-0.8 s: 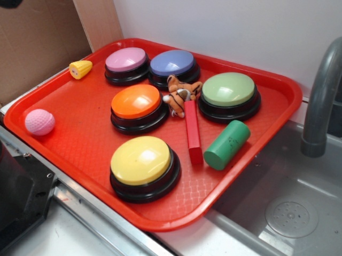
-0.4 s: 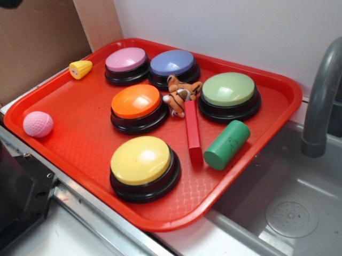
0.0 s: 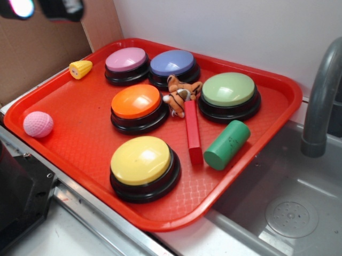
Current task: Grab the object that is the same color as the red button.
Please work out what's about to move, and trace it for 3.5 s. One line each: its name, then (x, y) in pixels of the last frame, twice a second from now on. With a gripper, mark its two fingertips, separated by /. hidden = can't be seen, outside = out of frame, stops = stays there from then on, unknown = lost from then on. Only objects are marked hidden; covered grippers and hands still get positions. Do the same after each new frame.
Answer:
red rectangular block: (193, 132) (193, 132) (193, 132) (193, 132) (193, 132) (179, 114) (155, 83) (131, 52)
robot's right gripper: (34, 21)/(73, 21) (123, 69)/(176, 68) (162, 109)/(211, 103) (164, 130)/(211, 122) (171, 134)/(215, 127) (180, 137)/(207, 135) (180, 107)/(204, 108) (148, 52)/(170, 54)

